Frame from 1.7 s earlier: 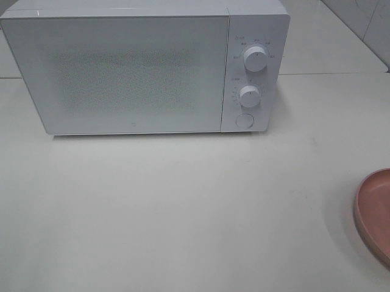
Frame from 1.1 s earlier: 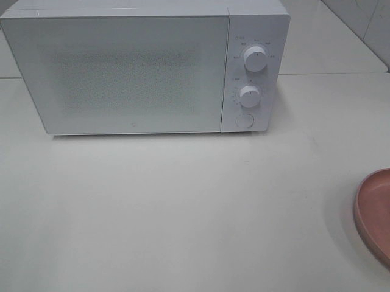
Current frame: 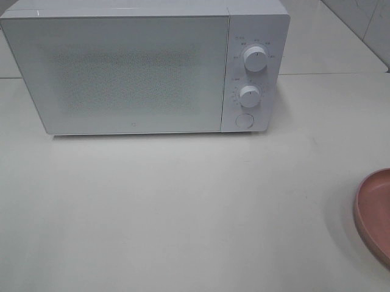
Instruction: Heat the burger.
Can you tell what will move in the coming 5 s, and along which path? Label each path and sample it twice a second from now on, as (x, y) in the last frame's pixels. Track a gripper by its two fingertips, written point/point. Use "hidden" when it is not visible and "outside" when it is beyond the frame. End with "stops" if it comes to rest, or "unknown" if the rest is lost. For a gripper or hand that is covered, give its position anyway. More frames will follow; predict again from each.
black robot gripper: outside outside outside (365, 63)/(369, 62) (331, 82)/(336, 80) (297, 103)/(302, 101) (264, 129)/(269, 128) (265, 132)/(270, 130) (276, 127)/(280, 129) (283, 132)/(285, 136) (285, 142)/(286, 147)

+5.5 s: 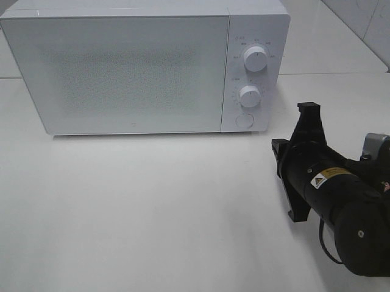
white microwave door: (124, 75) (124, 75) (124, 75) (124, 75) (124, 75) (124, 75) (124, 75) (120, 86) (112, 103) (72, 133) (60, 137)
black robot gripper: (274, 141)/(275, 145) (262, 134)/(263, 138) (251, 128)/(252, 132) (247, 121)/(249, 126) (246, 116)/(248, 121) (243, 117)/(245, 122) (242, 117)/(243, 121) (241, 117)/(242, 121) (240, 117)/(241, 121) (241, 117)/(242, 121) (245, 123)/(246, 128)

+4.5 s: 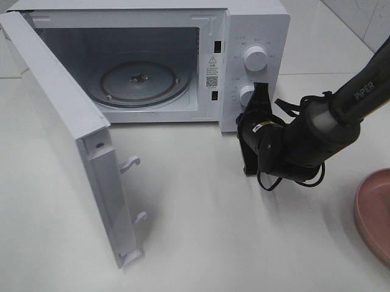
white microwave door: (72, 133) (60, 137) (54, 140) stops
black robot gripper: (241, 117)/(242, 121) (245, 123)/(246, 128) (248, 140)/(250, 144) (250, 172)/(256, 175) (273, 203)/(283, 204) (315, 218)/(345, 211) (333, 210)/(388, 195) (341, 207)/(389, 193) (343, 214)/(389, 202) (335, 225)/(388, 216) (336, 230)/(382, 223)

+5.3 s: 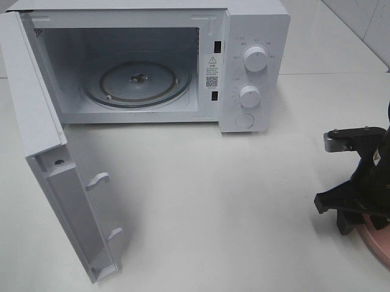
pink plate: (389, 220) (389, 219) (389, 218) (389, 208) hidden hidden hidden hidden hidden hidden (388, 173)
black robot gripper: (344, 233)/(379, 228) (353, 234)/(377, 229) (363, 234)/(375, 231) (380, 229)/(386, 227) (381, 233)/(387, 230) (386, 237)/(389, 234) (389, 235)/(389, 233) (389, 229)/(389, 227) (389, 223)/(389, 221) (389, 212)/(389, 208) (389, 206)/(389, 201)

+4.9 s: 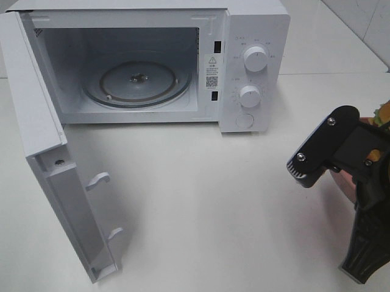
pink plate: (389, 170) (381, 184) (370, 187) (358, 190) (327, 193) (292, 184) (276, 178) (249, 174) (233, 165) (228, 155) (199, 143)
burger: (389, 133) (384, 140) (365, 143) (346, 147) (308, 149) (272, 135) (254, 131) (229, 134) (214, 131) (209, 124) (182, 115)
black robot gripper: (389, 203)/(389, 198) (389, 215)/(389, 210) (389, 221)/(389, 215) (389, 227)/(389, 220) (375, 231)/(379, 224) (344, 222)/(349, 215) (328, 218)/(333, 210) (303, 217)/(310, 209) (286, 196)/(291, 189) (275, 180)/(280, 173) (242, 167)/(247, 160)

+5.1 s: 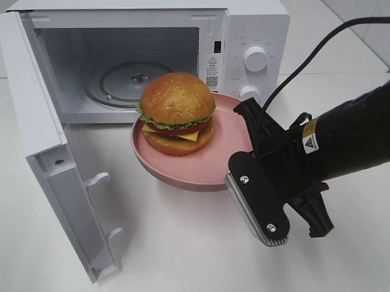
pink plate: (194, 141) (178, 129) (168, 120) (154, 113) (142, 106) (134, 100) (133, 95) (134, 88) (135, 80) (132, 74) (130, 80)
burger: (177, 114) (163, 103) (156, 96) (145, 89) (135, 82) (128, 76) (126, 72) (126, 65) (125, 57) (121, 53) (119, 58)
black robot gripper: (235, 164)/(240, 158) (212, 149)/(217, 142) (197, 136)/(202, 130) (179, 127)/(184, 121) (163, 119)/(167, 112) (151, 112)/(155, 105) (144, 106)/(148, 100) (139, 102)/(142, 96) (133, 97)/(136, 91) (130, 91)/(133, 86) (127, 95)/(130, 89)

